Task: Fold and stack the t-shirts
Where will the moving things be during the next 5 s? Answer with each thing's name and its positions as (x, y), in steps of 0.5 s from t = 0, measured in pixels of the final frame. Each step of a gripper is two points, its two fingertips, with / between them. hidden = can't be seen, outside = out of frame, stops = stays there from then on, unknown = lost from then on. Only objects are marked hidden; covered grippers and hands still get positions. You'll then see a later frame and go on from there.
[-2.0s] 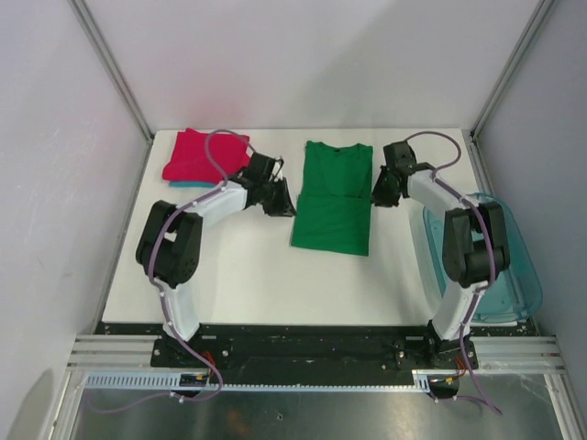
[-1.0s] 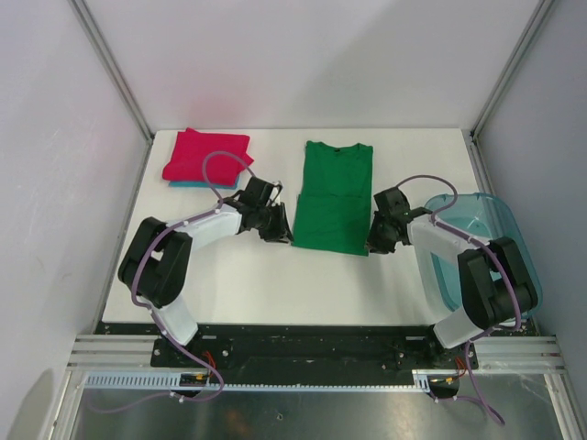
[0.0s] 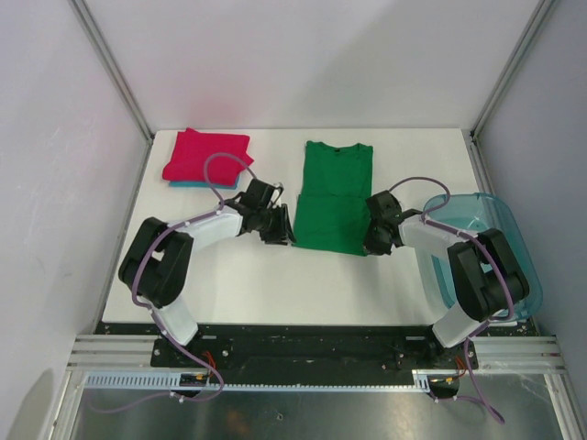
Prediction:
green t-shirt: (334, 199) (334, 199) (334, 199) (334, 199) (334, 199) (334, 199) (332, 205) (328, 227) (327, 238) (329, 227) (329, 216)
robot's left gripper: (289, 243)/(296, 242) (290, 248)/(296, 247) (291, 246)/(297, 245) (292, 245)/(297, 244) (292, 243)/(298, 241) (293, 245)/(297, 244) (294, 249)/(294, 249) (286, 280)/(286, 280) (284, 287)/(284, 287) (295, 227)/(295, 227) (296, 191)/(296, 191)
robot's right gripper: (367, 252)/(367, 252) (367, 252)/(367, 252) (367, 252)/(367, 252) (366, 251)/(366, 251) (366, 251)/(366, 251) (366, 251)/(366, 251) (366, 252)/(366, 252) (365, 283)/(365, 283) (372, 295)/(372, 295) (379, 237)/(379, 237) (368, 188)/(368, 188)

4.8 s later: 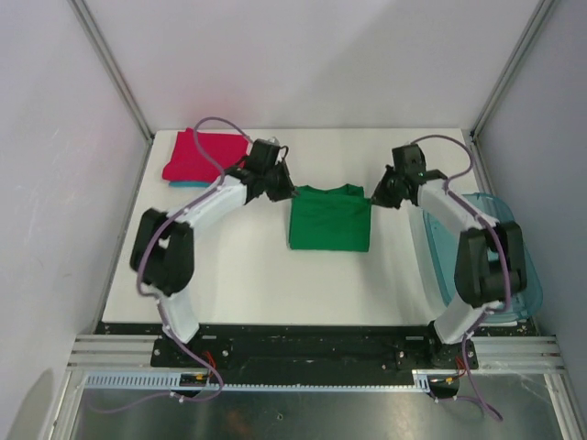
green t-shirt: (330, 219) (327, 208) (324, 197) (324, 231) (317, 239) (311, 234) (311, 234) (311, 232) stops
robot's left gripper: (297, 194)/(297, 194) (293, 174)/(293, 174) (290, 182)/(290, 182) (291, 216)/(291, 216) (279, 222)/(279, 222) (262, 205)/(277, 199) (278, 213)/(278, 213) (286, 211)/(286, 211) (283, 205)/(283, 205) stops
robot's right gripper: (372, 202)/(372, 202) (361, 173)/(361, 173) (352, 176)/(352, 176) (361, 215)/(361, 215) (358, 212)/(358, 213) (346, 191)/(359, 196) (335, 203)/(336, 204) (332, 203)/(332, 203) (336, 202)/(336, 202) (341, 194)/(342, 194) (350, 204)/(351, 204)

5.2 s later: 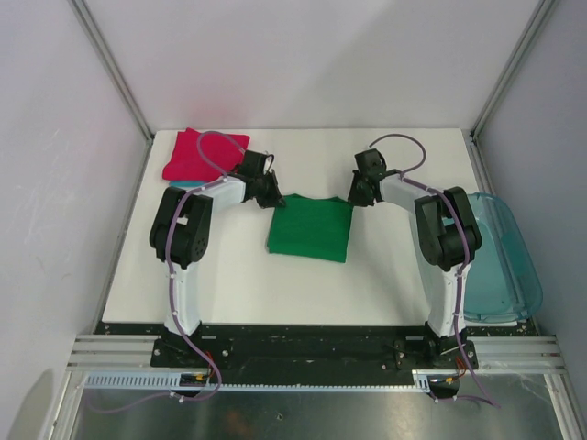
green t-shirt: (311, 228) (311, 228) (311, 228) (313, 227) (323, 222) (333, 217) (341, 213) stops
red t-shirt: (207, 158) (207, 158) (207, 158) (207, 158) (207, 158) (207, 158) (207, 158) (207, 158) (207, 158) (209, 158) (224, 171)
blue t-shirt: (206, 165) (206, 165) (206, 165) (206, 165) (206, 165) (206, 165) (206, 165) (206, 165) (206, 165) (208, 167) (223, 179)
robot's left gripper: (285, 204)/(285, 204) (282, 199)/(284, 198) (253, 180)/(257, 178) (244, 198)/(248, 196) (238, 199)/(243, 197) (231, 186)/(236, 184) (231, 184)/(236, 182) (230, 185)/(235, 183) (232, 184)/(234, 183) (235, 185)/(235, 185) (246, 198)/(246, 198)
robot's right gripper: (352, 203)/(352, 203) (353, 194)/(363, 197) (342, 208)/(354, 211) (343, 209)/(353, 211) (355, 206)/(355, 206) (377, 203)/(377, 203) (380, 203)/(380, 203) stops

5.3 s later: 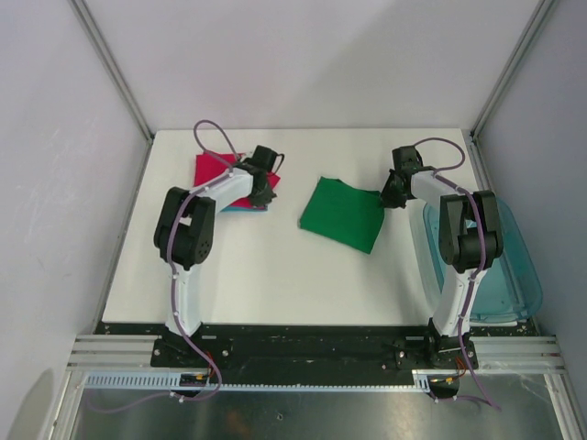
red t-shirt: (233, 180) (249, 190) (255, 195) stops
blue t-shirt: (233, 187) (248, 199) (255, 203) stops
robot's left gripper: (265, 205)/(265, 205) (283, 220)/(283, 220) (288, 224)/(292, 223) (298, 220)/(308, 219) (307, 215)/(317, 213) (307, 222)/(316, 220) (307, 224)/(318, 222) (310, 224)/(322, 221) (310, 227)/(320, 224) (316, 224)/(316, 224) (316, 219)/(316, 219)
robot's right gripper: (384, 205)/(384, 205) (386, 205)/(386, 205) (387, 203)/(387, 203) (387, 200)/(397, 204) (391, 199)/(400, 203) (391, 198)/(400, 202) (391, 199)/(394, 200) (392, 199)/(393, 199) (392, 199)/(393, 199) (391, 199)/(392, 199) (386, 192)/(386, 192)

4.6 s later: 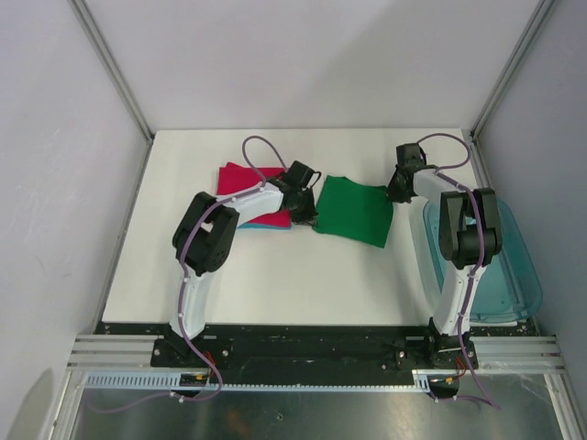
green t-shirt: (354, 210) (352, 208) (352, 203) (336, 192) (301, 183) (273, 181) (263, 181) (256, 184) (254, 189) stops
robot's left gripper: (316, 224)/(316, 224) (318, 215)/(318, 215) (319, 207)/(319, 207) (310, 189)/(310, 189) (263, 181)/(263, 181) (233, 185)/(233, 185) (223, 190)/(223, 190) (219, 195)/(219, 195) (216, 208)/(216, 208) (205, 215)/(213, 209) (233, 186)/(243, 183)
robot's right gripper: (391, 199)/(391, 199) (383, 189)/(383, 189) (378, 181)/(378, 181) (368, 171)/(368, 171) (325, 156)/(325, 156) (297, 152)/(297, 152) (290, 156)/(290, 156) (286, 158)/(286, 158) (282, 163)/(288, 164) (303, 160)/(317, 164) (317, 164)/(331, 168)

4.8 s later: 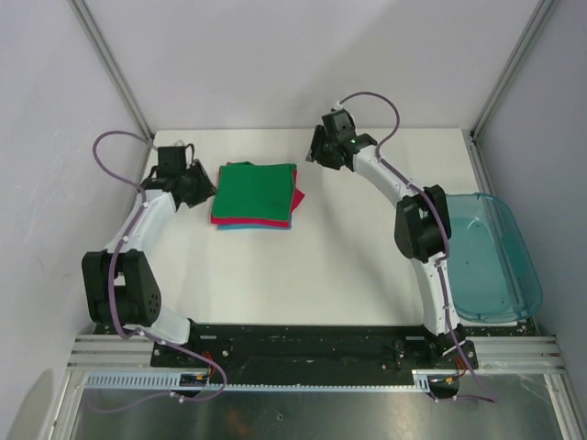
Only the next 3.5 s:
green t-shirt: (254, 192) (254, 192) (254, 192) (252, 190) (235, 180) (205, 164) (199, 162) (198, 162)
red t-shirt: (255, 196) (255, 196) (255, 196) (253, 195) (236, 184) (206, 169) (200, 167) (200, 167)
blue t-shirt: (256, 203) (256, 203) (256, 203) (254, 202) (238, 192) (209, 175) (203, 173) (203, 173)
robot's left gripper: (207, 198)/(217, 192) (272, 201)/(283, 199) (305, 216)/(317, 212) (294, 212)/(305, 210) (276, 200)/(287, 198) (244, 183)/(254, 181) (242, 184)/(252, 182) (256, 196)/(271, 195)
robot's right gripper: (309, 160)/(323, 164) (338, 178)/(352, 183) (356, 188)/(370, 194) (368, 189)/(382, 195) stops

